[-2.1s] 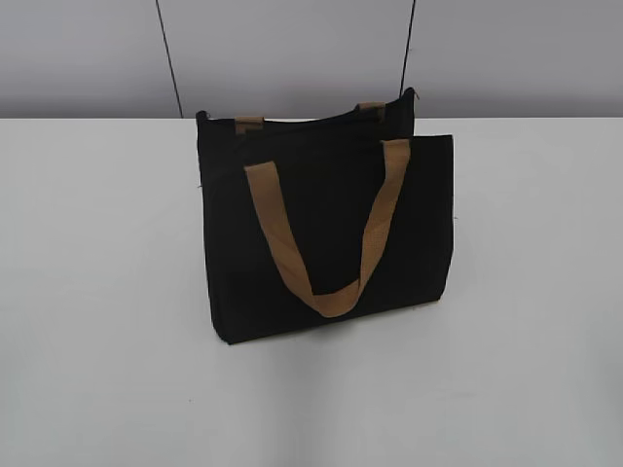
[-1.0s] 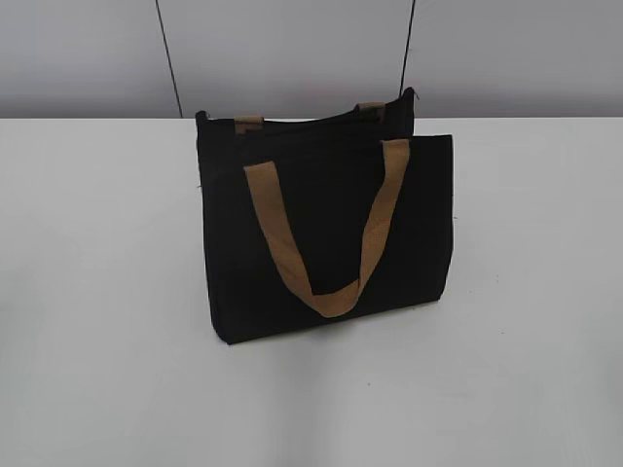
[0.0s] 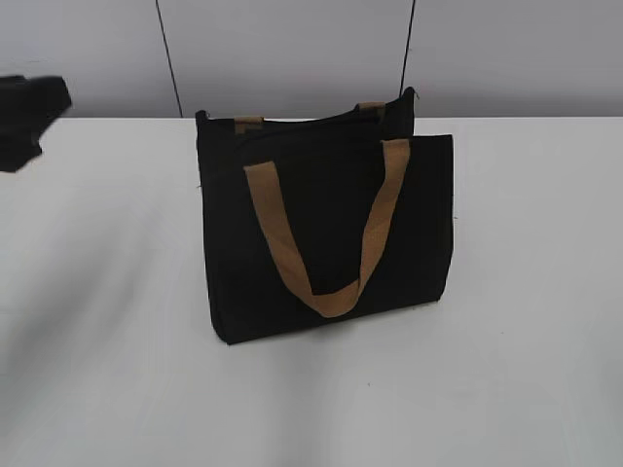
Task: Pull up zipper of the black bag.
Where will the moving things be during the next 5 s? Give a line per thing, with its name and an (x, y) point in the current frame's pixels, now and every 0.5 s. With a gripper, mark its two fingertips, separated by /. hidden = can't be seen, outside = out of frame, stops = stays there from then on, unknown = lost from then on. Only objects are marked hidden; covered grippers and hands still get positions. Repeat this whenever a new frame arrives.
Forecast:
metal zipper pull with ring: hidden hidden hidden hidden hidden hidden hidden (176, 113) (235, 139) stops
robot's left gripper: (26, 89)/(60, 92) (110, 188)/(138, 195) (165, 233)/(191, 247) (195, 238)/(221, 256) (212, 236)/(232, 249) (223, 234)/(227, 236) (206, 210)/(207, 211) (182, 148)/(183, 149) (185, 131)/(186, 131) (183, 116)/(184, 116) (184, 107)/(185, 108)
robot's right gripper: outside outside outside outside outside outside outside outside outside (525, 267)/(553, 224) (344, 198)/(365, 163)

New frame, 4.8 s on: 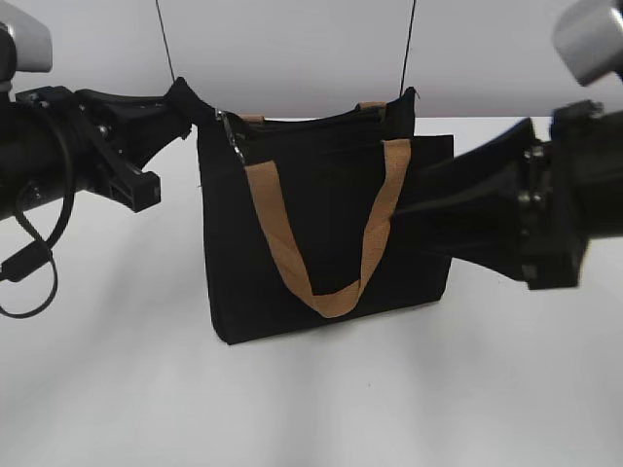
metal zipper pull with ring: (233, 138) (232, 136) (231, 135) (231, 132) (232, 135) (229, 147) (248, 142) (321, 122) (400, 118) (398, 124) (400, 126)
robot's left gripper: (183, 112)/(184, 113) (185, 98)/(186, 99) (185, 97)/(186, 98) (185, 97)/(186, 97) (184, 108)/(185, 108) (156, 188)/(157, 189) (138, 216)/(139, 217) (136, 217)/(137, 217) (136, 217)/(137, 217) (123, 211)/(129, 212) (48, 238)/(91, 236)
robot's right gripper: (394, 222)/(415, 184) (266, 166)/(288, 134) (226, 165)/(246, 141) (228, 148)/(242, 135) (237, 145)/(237, 145) (249, 147)/(249, 147) (260, 146)/(260, 146) (341, 121)/(341, 121) (413, 124)/(413, 124) (412, 108)/(426, 103) (411, 93)/(436, 84)

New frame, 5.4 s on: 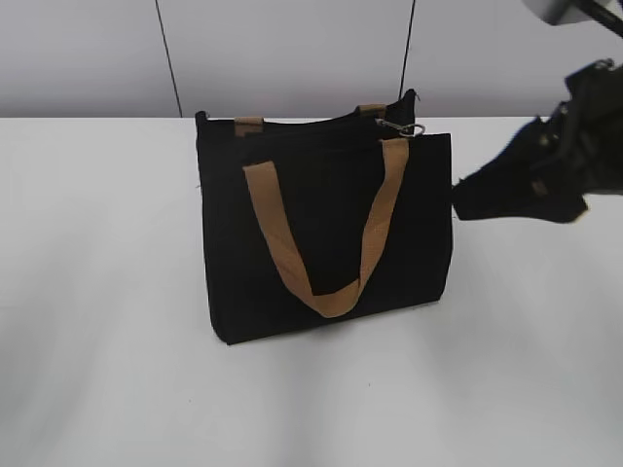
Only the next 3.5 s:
robot's right gripper: (453, 202)/(479, 183) outside outside stops

